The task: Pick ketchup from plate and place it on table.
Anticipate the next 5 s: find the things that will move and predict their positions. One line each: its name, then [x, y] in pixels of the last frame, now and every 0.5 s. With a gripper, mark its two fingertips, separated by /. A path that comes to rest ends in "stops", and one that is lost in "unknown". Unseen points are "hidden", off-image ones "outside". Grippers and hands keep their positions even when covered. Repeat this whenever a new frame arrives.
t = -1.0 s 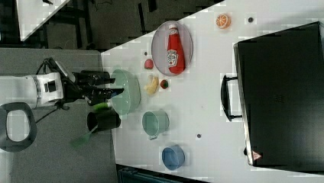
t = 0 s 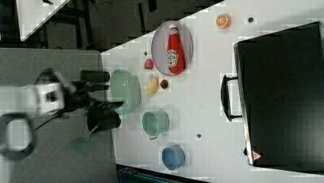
red ketchup bottle: [176, 51] [176, 51] [176, 50] [175, 49] [175, 48] [175, 46] [174, 45] [164, 49] [140, 56] [118, 64] [158, 89]
black robot gripper: [111, 87]/[123, 103] [143, 81]/[151, 89] [168, 74]/[174, 76] [173, 64]/[179, 66] [178, 53]/[184, 55] [179, 51]/[185, 52] [179, 50]/[185, 52] [169, 55]/[175, 56] [145, 65]/[153, 66] [125, 76]/[133, 77] [163, 99]/[170, 101]

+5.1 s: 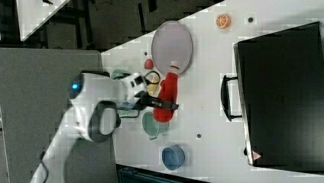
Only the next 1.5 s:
red ketchup bottle: [167, 95] [183, 98] [195, 99] [201, 97]
black robot gripper: [172, 104]/[179, 107] [186, 106]/[193, 110] [190, 106]/[197, 108] [179, 101]/[187, 99]

